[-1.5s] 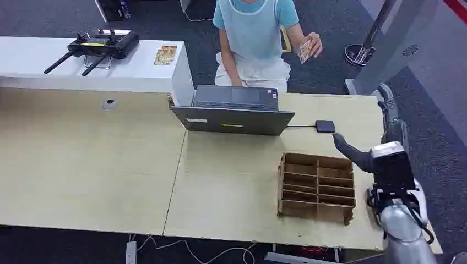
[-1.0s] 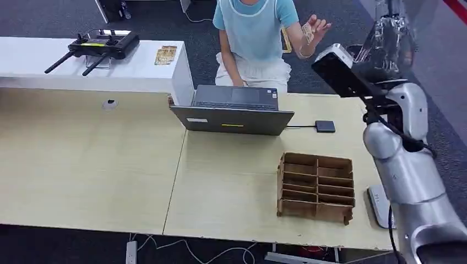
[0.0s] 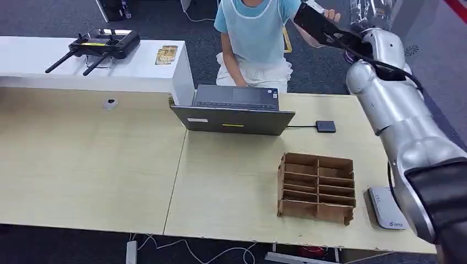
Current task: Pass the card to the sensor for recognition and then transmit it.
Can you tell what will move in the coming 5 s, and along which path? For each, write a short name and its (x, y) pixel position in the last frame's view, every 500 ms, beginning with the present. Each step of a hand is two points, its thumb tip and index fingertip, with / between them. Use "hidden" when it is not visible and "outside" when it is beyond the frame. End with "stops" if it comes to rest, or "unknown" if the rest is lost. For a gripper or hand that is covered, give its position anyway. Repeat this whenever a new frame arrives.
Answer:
gold patterned card: hidden hidden (346, 17) (345, 25) (367, 55) (389, 103) (400, 153) (408, 194) (404, 200) (399, 206) (400, 201)
five-fingered robot hand: (338, 22)/(356, 0) (343, 21)/(355, 4) (349, 20)/(353, 7) (353, 25)/(358, 16) (379, 54)/(388, 46) (401, 102)/(412, 94) (412, 152)/(422, 144) (420, 193)/(429, 186) (414, 198)/(423, 191) (409, 204)/(417, 196) (409, 198)/(417, 191)
human hand on the right: (324, 15)/(332, 10) (331, 16)/(337, 12) (339, 17)/(343, 13) (270, 6)/(266, 4) (245, 2)/(239, 0) (248, 2)/(243, 0) (249, 2)/(244, 0) (251, 2)/(247, 0) (252, 3)/(250, 0) (254, 3)/(253, 0) (256, 3)/(257, 0)

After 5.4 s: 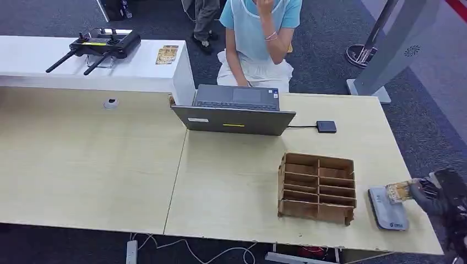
gold patterned card: (402, 191) (386, 136) (370, 80) (354, 55) (348, 48) (345, 51) (339, 55) (337, 58) (338, 60) hidden hidden
five-fingered robot hand: (412, 187)/(421, 182) (395, 132)/(402, 122) (377, 77)/(384, 62) (357, 57)/(359, 43) (349, 53)/(348, 39) (345, 57)/(345, 43) (338, 61)/(339, 47) (332, 63)/(340, 36) (337, 74)/(357, 29) (355, 97)/(379, 51) (372, 121)/(401, 73)
human hand on the right: (258, 2)/(260, 0) (262, 16)/(258, 17) (266, 31)/(256, 33) (275, 40)/(266, 45) (286, 46)/(279, 52) (319, 52)/(316, 57) (334, 55)/(335, 61) (331, 55)/(332, 62) (321, 59)/(323, 67) (299, 73)/(299, 80) (277, 87)/(276, 93)

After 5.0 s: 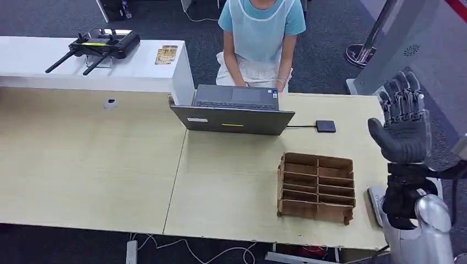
five-fingered robot hand: (372, 121)/(401, 73) (363, 185)/(401, 124) (366, 186)/(412, 127) (357, 192)/(401, 133) (348, 198)/(391, 138) (335, 203)/(382, 145) (332, 217)/(378, 161) (344, 238)/(377, 184) (350, 231)/(366, 185) (339, 217)/(345, 172) (342, 216)/(347, 172)

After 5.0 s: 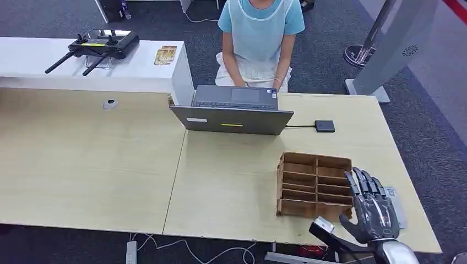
gold patterned card: hidden hidden hidden (333, 204) (333, 204) (331, 202) (328, 200) (329, 195) (337, 164) hidden hidden
five-fingered robot hand: (342, 216)/(347, 172) (339, 215)/(342, 179) (336, 213)/(338, 186) (333, 212)/(334, 193) (335, 209)/(336, 197) (334, 205)/(336, 197) (331, 202)/(333, 195) (337, 197)/(339, 191) (345, 166)/(346, 158) (337, 118)/(338, 108) (325, 67)/(325, 55)
human hand on the right: (274, 87)/(273, 93) (274, 87)/(273, 93) (274, 87)/(273, 93) (274, 87)/(273, 93) (274, 87)/(273, 93) (274, 87)/(273, 93) (274, 87)/(273, 93) (274, 87)/(273, 93) (274, 87)/(273, 93) (286, 77)/(288, 85) (302, 64)/(306, 74)

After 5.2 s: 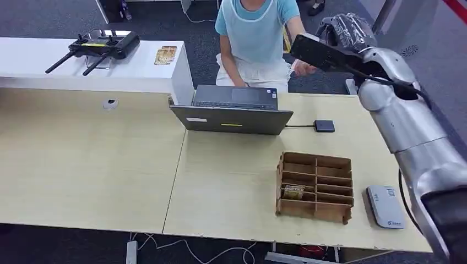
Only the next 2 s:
five-fingered robot hand: (320, 47)/(320, 34) (310, 47)/(311, 36) (308, 50)/(317, 26) (304, 56)/(328, 11) (306, 63)/(335, 16)
human hand on the right: (308, 59)/(313, 69) (306, 57)/(312, 69) (304, 57)/(309, 69) (297, 53)/(298, 62) (288, 53)/(286, 58)

